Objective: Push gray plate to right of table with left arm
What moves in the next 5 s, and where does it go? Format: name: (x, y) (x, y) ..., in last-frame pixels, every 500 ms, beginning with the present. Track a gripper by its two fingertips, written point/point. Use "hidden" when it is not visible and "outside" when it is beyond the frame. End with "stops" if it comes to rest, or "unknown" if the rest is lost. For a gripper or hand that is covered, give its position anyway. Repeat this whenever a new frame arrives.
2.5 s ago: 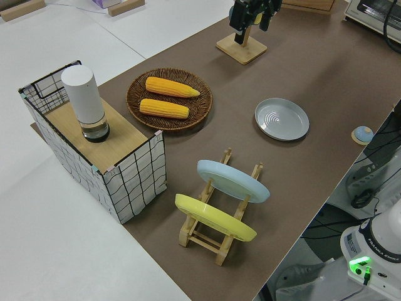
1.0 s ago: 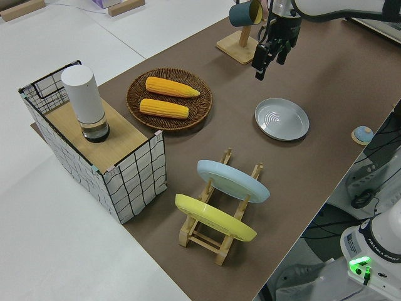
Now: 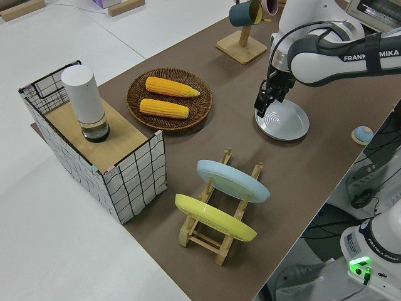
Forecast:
gray plate: (282, 119) (282, 119) (282, 119) (282, 119) (282, 119) (283, 119) (291, 111) (301, 101) (309, 92) (316, 84) (324, 76)
black robot gripper: (260, 116)/(279, 101) (261, 130)/(278, 115) (262, 139)/(278, 124) (262, 140)/(277, 127) (265, 139)/(274, 130) (267, 138)/(271, 133) (277, 128)/(279, 125) (288, 116)/(291, 113) (298, 107)/(300, 104) (307, 99)/(309, 96) (316, 90)/(318, 87)

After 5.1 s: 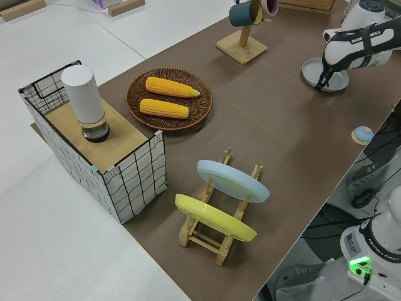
gray plate: (325, 75) (332, 68) (337, 64) (339, 63) stops
black robot gripper: (318, 89)/(320, 86) (325, 83)/(327, 80) (331, 79)/(334, 75) (334, 80)/(340, 72) (336, 82)/(346, 70) (329, 77)/(339, 64) (321, 73)/(332, 59) (311, 69)/(323, 54) (299, 65)/(313, 51) (288, 61)/(302, 48) (271, 66)/(288, 51)

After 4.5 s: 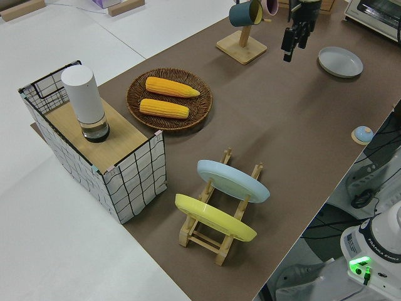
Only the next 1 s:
black robot gripper: (287, 61)/(301, 48) (270, 66)/(287, 51) (253, 71)/(273, 55)

